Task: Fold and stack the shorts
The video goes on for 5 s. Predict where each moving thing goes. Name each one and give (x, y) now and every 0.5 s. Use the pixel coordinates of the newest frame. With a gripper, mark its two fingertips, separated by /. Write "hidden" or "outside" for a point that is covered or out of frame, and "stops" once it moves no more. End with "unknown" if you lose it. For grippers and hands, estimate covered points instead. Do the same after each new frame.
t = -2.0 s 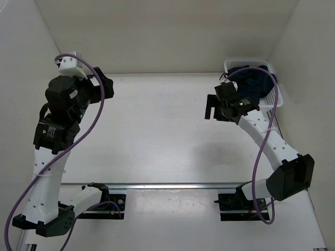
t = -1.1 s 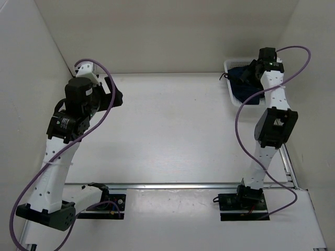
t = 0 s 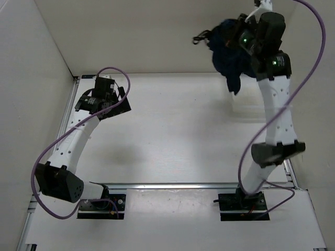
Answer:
navy blue shorts: (231, 51) (172, 123) (147, 153) (147, 153) (147, 153) (149, 146) (152, 130) (157, 132) (161, 133) (166, 123) (170, 113)
robot's left gripper: (111, 114)/(127, 108) (89, 111)/(105, 100) (133, 136)/(134, 136) (141, 168)/(146, 167) (133, 175)/(148, 169) (140, 157)/(140, 157) (130, 106)/(145, 101) (146, 140)/(159, 137) (157, 130)/(161, 130) (149, 107)/(149, 107) (117, 58)/(118, 58)
robot's right gripper: (222, 33)/(222, 33) (184, 114)/(198, 111) (191, 125)/(196, 125) (176, 139)/(191, 139) (175, 133)/(177, 133) (185, 126)/(185, 126) (192, 111)/(192, 111) (198, 134)/(198, 134) (201, 132)/(201, 132) (196, 114)/(196, 114) (189, 58)/(189, 58)

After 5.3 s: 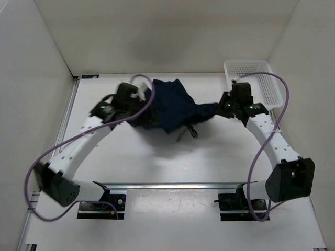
navy blue shorts: (172, 106) (177, 119) (177, 119) (170, 113) (163, 107) (155, 114) (145, 133) (151, 135) (157, 134) stops
robot's left gripper: (151, 123)/(161, 121) (143, 116)/(150, 114) (122, 126)/(135, 119) (124, 121)/(133, 116) (122, 116)/(122, 116) (89, 70)/(89, 70) (75, 78)/(75, 78) (100, 71)/(110, 64) (111, 94)/(111, 94) (135, 160)/(149, 158) (142, 162)/(142, 162)
robot's right gripper: (214, 110)/(218, 112) (210, 112)/(219, 115) (182, 155)/(195, 152) (183, 152)/(193, 147) (190, 143)/(190, 143) (200, 106)/(200, 106) (218, 118)/(218, 118) (199, 97)/(206, 96) (200, 118)/(213, 119) (195, 152)/(207, 158) (191, 147)/(194, 149)

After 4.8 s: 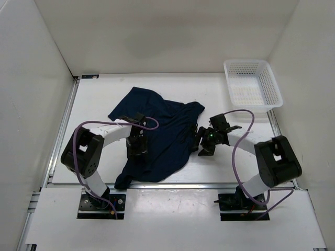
navy blue shorts: (157, 134) (157, 133) (157, 133) (156, 134) (156, 135) (157, 136) (158, 136) (158, 134) (158, 127) stops
robot's left gripper: (137, 162)/(146, 161) (136, 152)/(143, 151) (145, 159)/(155, 160) (131, 148)/(131, 148) (108, 136)/(116, 131) (122, 117)/(130, 113) (131, 107)/(139, 104) (123, 111)/(129, 107) (126, 104)/(133, 98) (117, 92)/(119, 91) (118, 136)/(123, 133)
robot's right gripper: (189, 148)/(198, 154) (192, 146)/(192, 146) (193, 147)/(193, 147) (195, 146)/(195, 147) (199, 148)/(199, 148) (203, 149)/(216, 153) (202, 109)/(202, 109) (201, 108)/(201, 108) (192, 91)/(200, 95) (189, 86)/(196, 88) (201, 141)/(209, 143)

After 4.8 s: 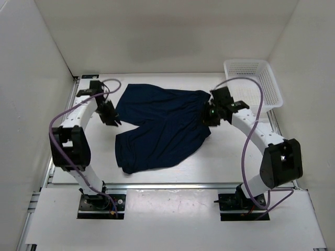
navy blue shorts: (159, 127) (159, 127) (159, 127) (158, 125) (157, 122) (157, 121) (157, 121) (158, 120) (159, 117) (165, 121) (165, 121)
robot's left gripper: (118, 125)/(120, 124) (119, 136)/(123, 134) (120, 132)/(120, 132) (111, 120)/(111, 120) (105, 125)/(111, 120) (121, 160)/(132, 152) (120, 163)/(128, 156) (123, 150)/(123, 150) (121, 142)/(121, 142) (118, 147)/(118, 147) (121, 113)/(121, 113)
robot's right gripper: (198, 123)/(202, 124) (201, 142)/(212, 145) (198, 143)/(205, 146) (199, 140)/(199, 140) (199, 141)/(200, 141) (197, 138)/(206, 142) (199, 136)/(210, 141) (202, 133)/(211, 140) (201, 138)/(201, 138) (214, 154)/(214, 154) (216, 145)/(216, 145)

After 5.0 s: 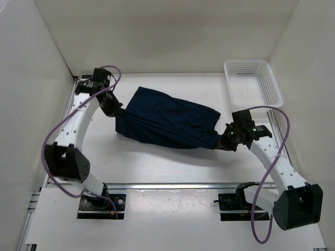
navy blue shorts: (165, 121) (163, 113) (165, 110) (165, 110) (165, 110) (165, 110) (166, 110) (162, 111) (161, 110) (165, 124) (171, 142)
robot's left gripper: (121, 115)/(121, 115) (126, 91)/(126, 91) (127, 91)/(138, 82) (110, 89)/(122, 81) (115, 117)/(128, 110) (116, 122)/(130, 116) (127, 124)/(127, 124) (119, 123)/(119, 123) (119, 125)/(119, 125) (116, 137)/(116, 137) (112, 142)/(124, 135)
robot's right gripper: (216, 147)/(216, 147) (213, 120)/(213, 120) (209, 99)/(220, 106) (212, 111)/(214, 112) (210, 100)/(211, 101) (202, 92)/(211, 96) (204, 109)/(217, 117) (198, 112)/(209, 121) (202, 117)/(202, 117) (208, 138)/(211, 139) (214, 146)/(229, 153)

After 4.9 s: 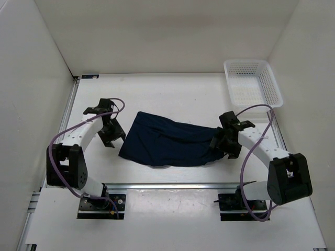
robot's left gripper: (114, 146)/(124, 141) (132, 117)/(138, 115) (141, 119)/(141, 119) (139, 119)/(139, 119) (132, 123)/(139, 121) (136, 118)/(136, 118) (135, 119)/(139, 118) (137, 116)/(137, 116) (135, 106)/(146, 103) (122, 130)/(134, 126) (122, 150)/(129, 148)
robot's right gripper: (213, 150)/(228, 157) (221, 132)/(222, 133) (220, 129)/(229, 133) (216, 131)/(224, 135) (215, 133)/(226, 138) (215, 133)/(226, 137) (215, 134)/(226, 138) (215, 134)/(226, 138) (217, 134)/(233, 140) (219, 144)/(235, 152) (217, 147)/(232, 155)

